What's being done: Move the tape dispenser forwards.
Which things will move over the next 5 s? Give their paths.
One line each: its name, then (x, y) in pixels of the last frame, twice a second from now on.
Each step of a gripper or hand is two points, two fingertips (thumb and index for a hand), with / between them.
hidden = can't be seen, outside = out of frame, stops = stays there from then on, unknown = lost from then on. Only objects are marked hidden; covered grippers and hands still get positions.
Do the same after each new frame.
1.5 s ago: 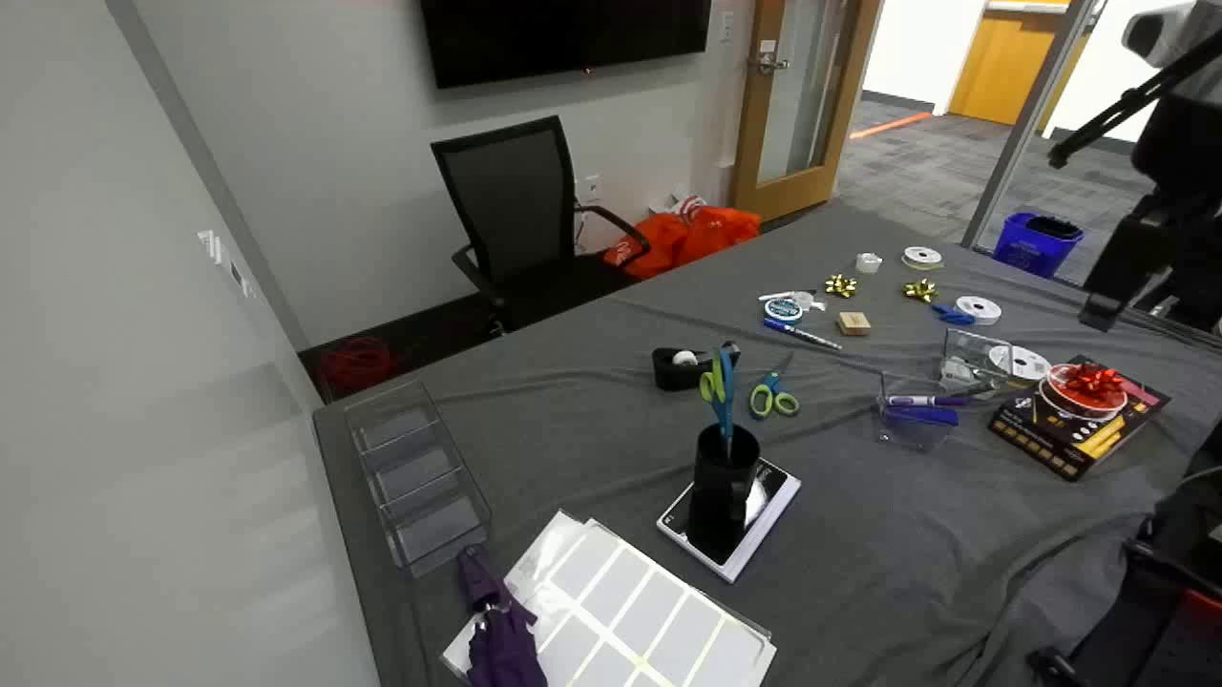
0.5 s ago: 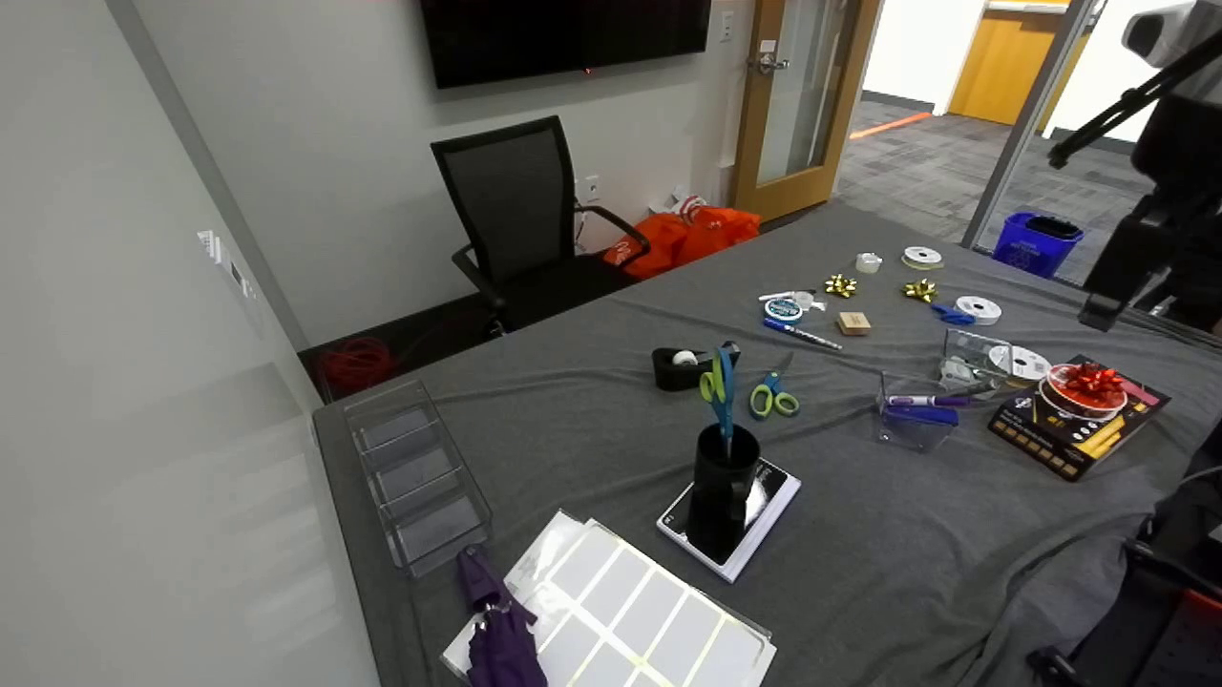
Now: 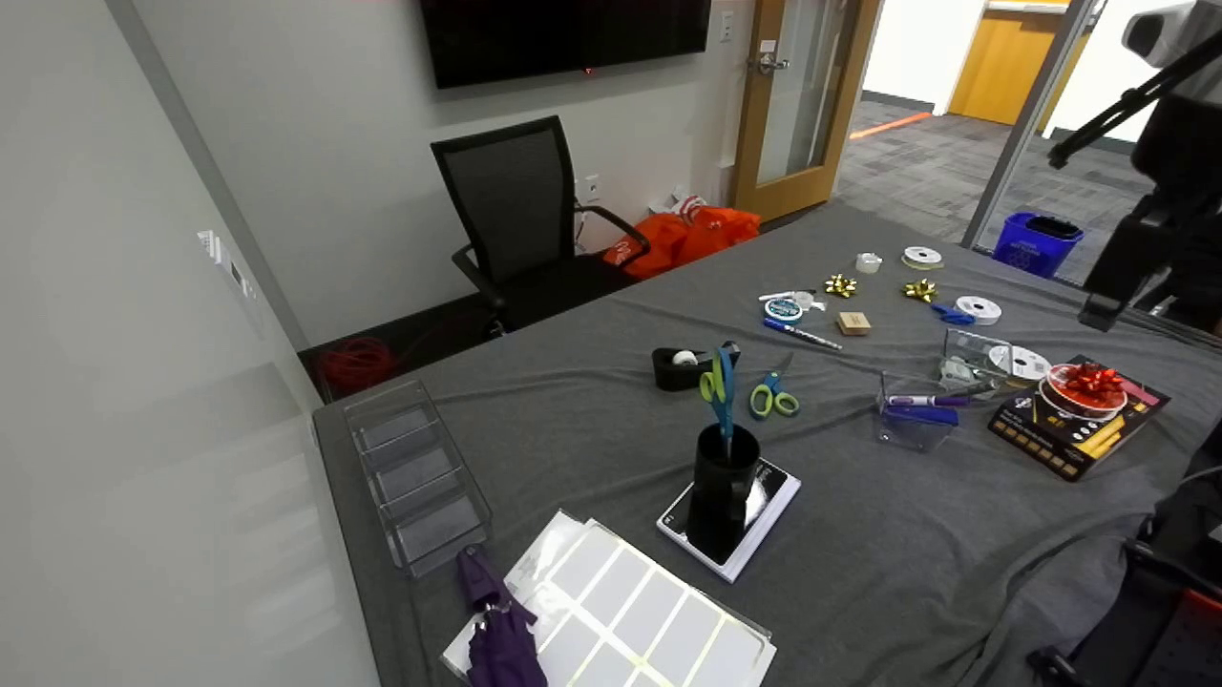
human hand: outside outside outside outside outside outside outside outside (1199, 258)/(1214, 279) (1204, 243)/(1217, 262) (1209, 228)/(1219, 246)
gripper: (1141, 263)/(1095, 315) (1141, 263)/(1095, 315) (1141, 263)/(1095, 315) (1137, 265)/(1095, 319) (1053, 247)/(1033, 297) (935, 219)/(916, 257) (921, 217)/(902, 254) (901, 217)/(877, 251) (832, 225)/(808, 254) (789, 235)/(788, 266) (777, 231)/(784, 262)

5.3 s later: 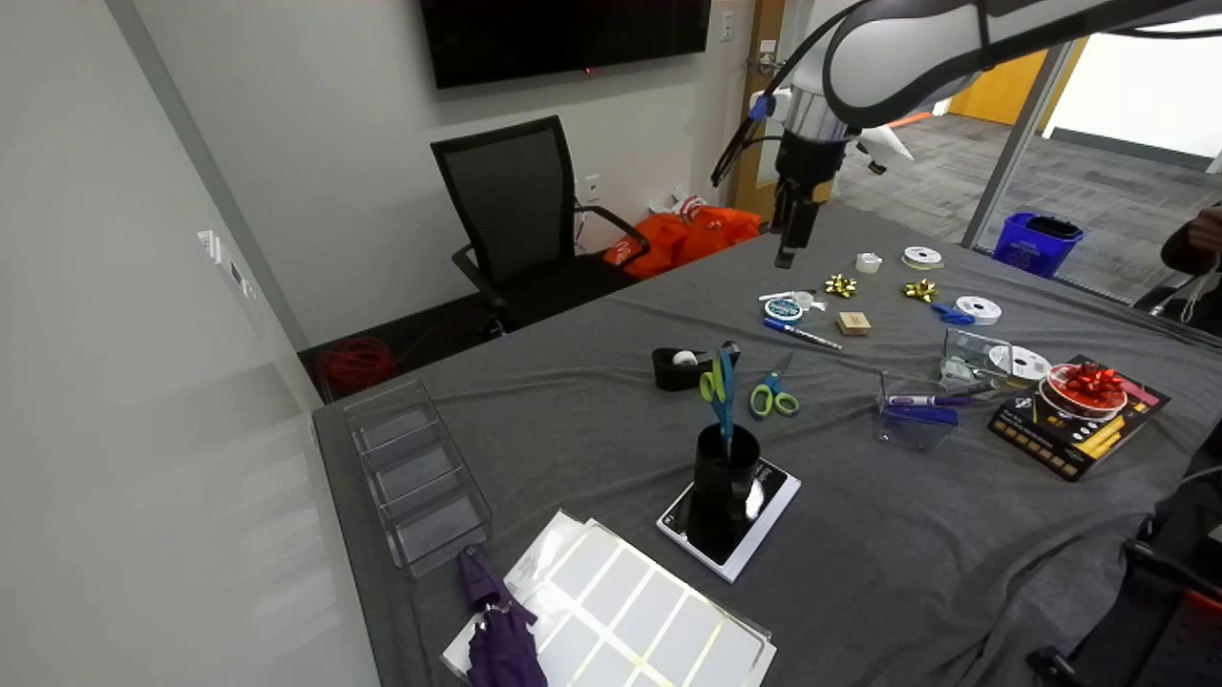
black tape dispenser: (695, 366) (695, 366) (695, 366) (695, 366) (695, 366) (695, 366) (694, 366) (702, 357) (729, 328) (766, 313) (832, 336)
human hand: (1212, 218)/(1220, 235) (1189, 240)/(1199, 258) (1165, 263)/(1178, 281) (1156, 279)/(1170, 295) (1149, 292)/(1163, 307) outside outside outside outside outside outside
gripper: (776, 232)/(783, 264) (759, 270)/(774, 303) (737, 299)/(755, 329) (716, 323)/(733, 353) (701, 335)/(717, 366) (689, 351)/(707, 382) (686, 365)/(697, 385) (683, 357)/(693, 377) (700, 319)/(712, 337) (749, 316)/(771, 332) (808, 339)/(844, 351)

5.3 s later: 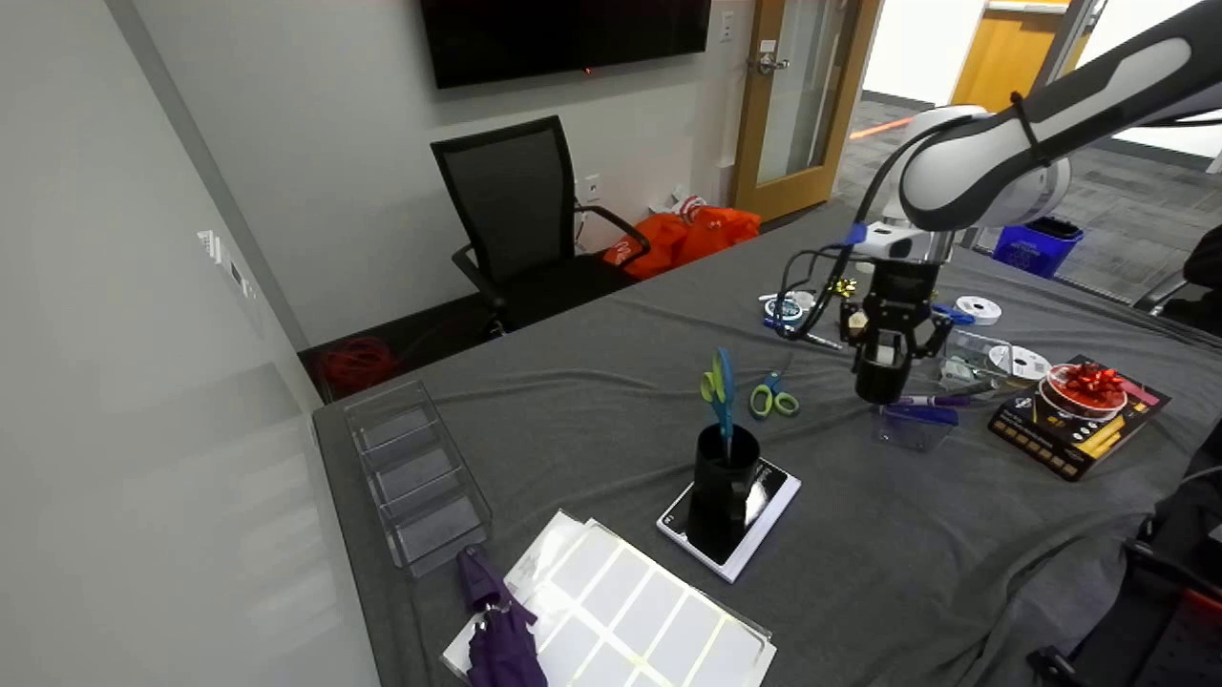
black tape dispenser: (882, 361) (893, 398) (868, 416) (934, 418) (971, 418) (972, 404) (956, 437) (944, 468) (949, 468) (954, 466) (940, 460)
gripper: (857, 369)/(898, 377) (863, 403)/(902, 405) (835, 425)/(868, 420) (906, 429)/(939, 426) (940, 428)/(975, 427) (935, 414)/(974, 423) (915, 438)/(958, 457) (904, 458)/(948, 483) (919, 449)/(961, 476) (934, 458)/(978, 485) (924, 453)/(966, 479)

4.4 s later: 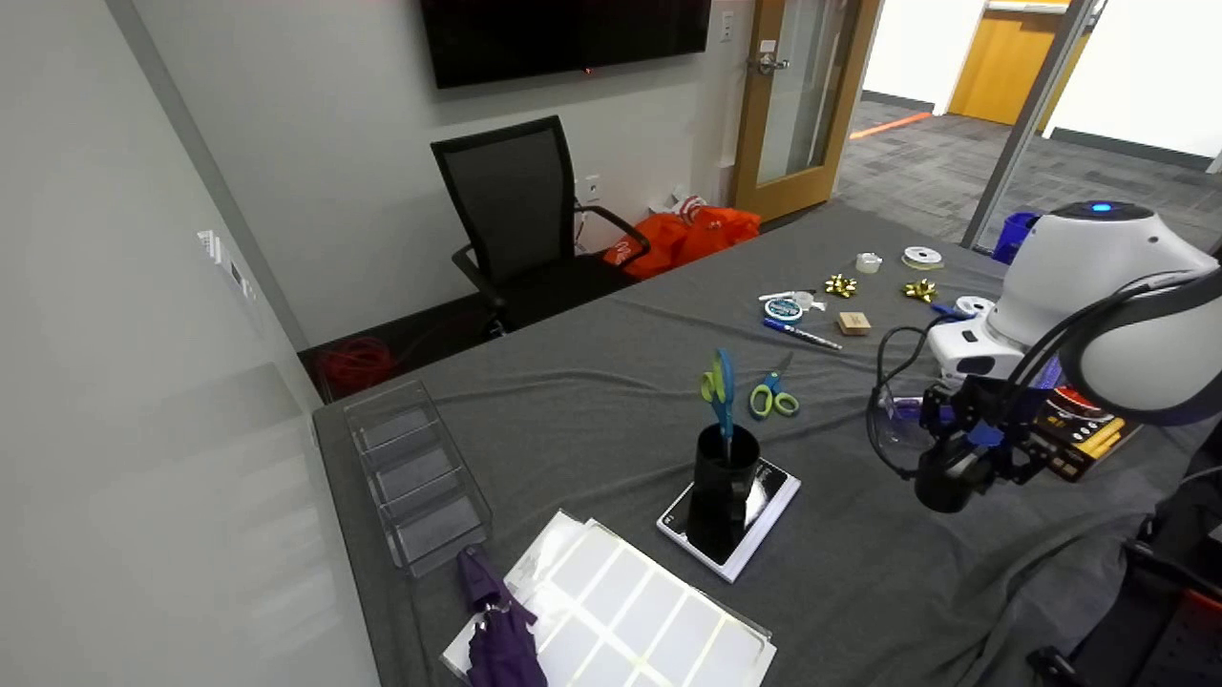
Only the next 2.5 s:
black tape dispenser: (957, 468) (943, 461) (929, 455) (911, 454) (880, 468) (874, 468)
gripper: (935, 457)/(978, 484) (926, 454)/(968, 481) (918, 445)/(958, 471) (893, 447)/(928, 473) (858, 459)/(892, 489) (844, 440)/(890, 480)

